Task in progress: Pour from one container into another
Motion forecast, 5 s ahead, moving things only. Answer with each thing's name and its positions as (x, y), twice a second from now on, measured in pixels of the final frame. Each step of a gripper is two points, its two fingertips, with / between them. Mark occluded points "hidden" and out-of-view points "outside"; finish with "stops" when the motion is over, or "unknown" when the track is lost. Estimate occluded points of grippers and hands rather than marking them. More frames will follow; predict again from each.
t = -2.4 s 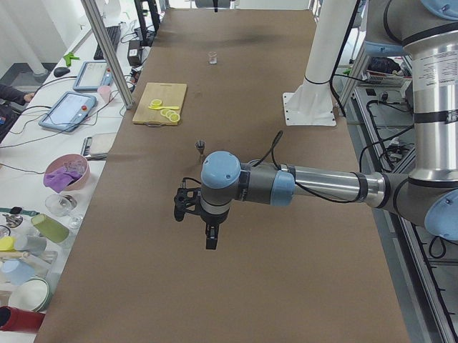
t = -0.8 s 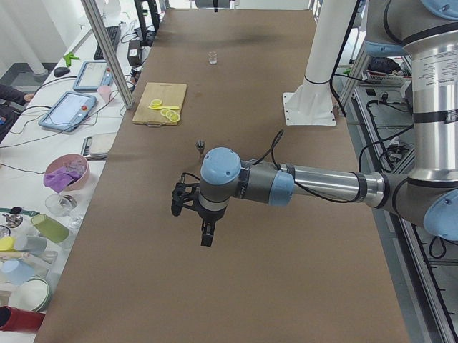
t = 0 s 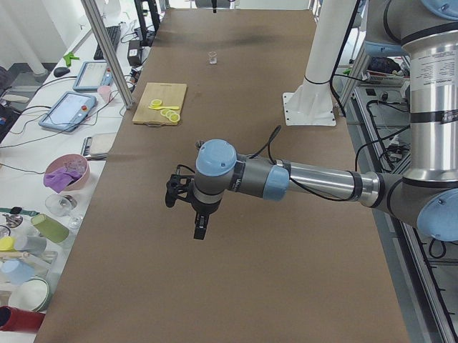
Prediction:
robot's left gripper: (198, 235)/(203, 209) (188, 220)/(193, 195) (182, 200)/(187, 175) (184, 174)/(188, 152) (187, 158)/(191, 139) (191, 150)/(194, 133) (198, 150)/(201, 133) (206, 151)/(208, 136) (215, 149)/(217, 134) (221, 147)/(223, 133) (222, 147)/(224, 133)
robot's right gripper: (216, 15)/(216, 9) (216, 16)/(214, 10) (216, 17)/(213, 11) (216, 18)/(210, 13) (214, 21)/(206, 16) (215, 22)/(205, 17) (216, 22)/(204, 19) (216, 24)/(204, 21) (215, 29)/(204, 27) (215, 37)/(205, 35) (218, 44)/(208, 42)

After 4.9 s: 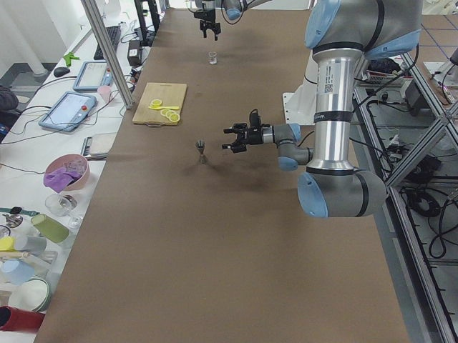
robot's left gripper: (222, 146)/(223, 132) (222, 150)/(225, 136) (222, 152)/(225, 139) (221, 155)/(223, 142) (219, 157)/(221, 143) (215, 157)/(217, 144) (211, 158)/(213, 145) (206, 158)/(207, 145) (199, 160)/(201, 146) stops
robot's right gripper: (217, 42)/(207, 40) (221, 50)/(211, 47) (223, 52)/(212, 49) (222, 54)/(211, 51) (217, 57)/(206, 53) (216, 57)/(206, 54) (217, 57)/(206, 54) (218, 59)/(207, 55) (219, 61)/(208, 58) (218, 62)/(210, 60) (218, 62)/(211, 60)

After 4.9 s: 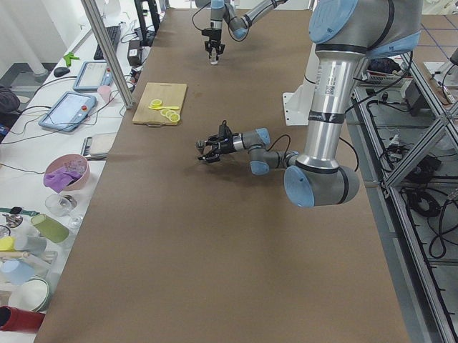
steel jigger: (201, 152) (201, 152) (201, 152) (201, 151) (201, 150) (200, 149) (200, 139) (199, 124) (198, 111) (195, 97) (193, 87)
small clear glass: (213, 58) (212, 55) (212, 53) (210, 51) (207, 51) (204, 50) (203, 49) (202, 49) (202, 48) stops
robot's left gripper: (198, 158)/(200, 146) (198, 159)/(200, 147) (198, 158)/(200, 148) (198, 157)/(200, 148) (198, 155)/(199, 150) (198, 153)/(198, 150) (197, 145)/(198, 142) (196, 131)/(197, 128) (195, 114)/(196, 111) (192, 101)/(193, 98) (190, 90)/(191, 88)
robot's right gripper: (218, 62)/(211, 60) (217, 61)/(211, 59) (216, 57)/(209, 55) (212, 54)/(206, 52) (208, 55)/(202, 53) (207, 54)/(200, 52) (207, 56)/(201, 54) (207, 55)/(201, 53) (206, 52)/(199, 50) (206, 53)/(199, 51) (208, 50)/(201, 48)

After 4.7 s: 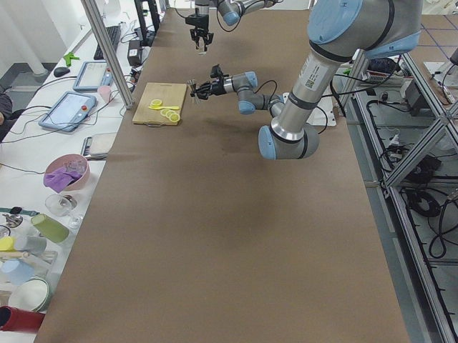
steel jigger: (193, 91) (193, 84) (192, 77) (192, 73) stops
small clear glass: (202, 48) (204, 42) (207, 36) (205, 33) (199, 32) (192, 34) (186, 36) (188, 40) (190, 43) stops
robot's left gripper: (191, 96)/(192, 94) (189, 86)/(190, 85) (189, 79)/(190, 77) stops
robot's right gripper: (206, 53)/(199, 51) (211, 45)/(203, 43) (214, 40)/(205, 38) (213, 37)/(204, 36) (206, 38)/(197, 36) (196, 41)/(188, 39) (191, 42)/(183, 40) (193, 45)/(184, 43) (196, 48)/(187, 47) stops

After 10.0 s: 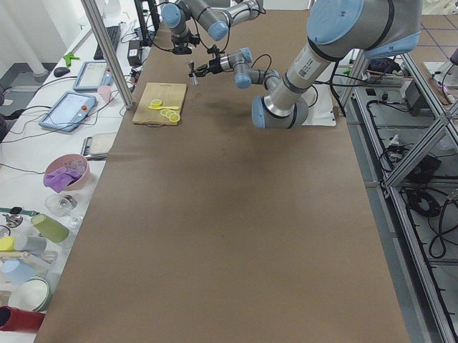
steel jigger: (192, 73) (192, 73) (192, 73) (192, 73) (192, 72) (192, 72) (193, 71) (193, 71) (193, 70) (193, 78) (194, 83)
small clear glass: (190, 44) (190, 43) (190, 43) (189, 42) (187, 41) (185, 40) (186, 37) (188, 33) (191, 29) (197, 28) (201, 29)
robot's left gripper: (189, 76)/(190, 75) (189, 76)/(190, 75) (189, 76)/(190, 75) (189, 76)/(190, 75) (189, 76)/(190, 75) (189, 75)/(190, 74) (189, 75)/(190, 74) (189, 75)/(190, 73) (190, 74)/(191, 72) (190, 82)/(191, 80) (192, 87)/(193, 85)
robot's right gripper: (196, 47)/(187, 48) (196, 47)/(187, 47) (195, 46)/(186, 47) (195, 47)/(186, 48) (196, 48)/(186, 49) (192, 46)/(183, 46) (187, 40)/(178, 40) (189, 37)/(181, 37) (197, 35)/(189, 34) (203, 34)/(195, 33) (207, 34)/(200, 33)

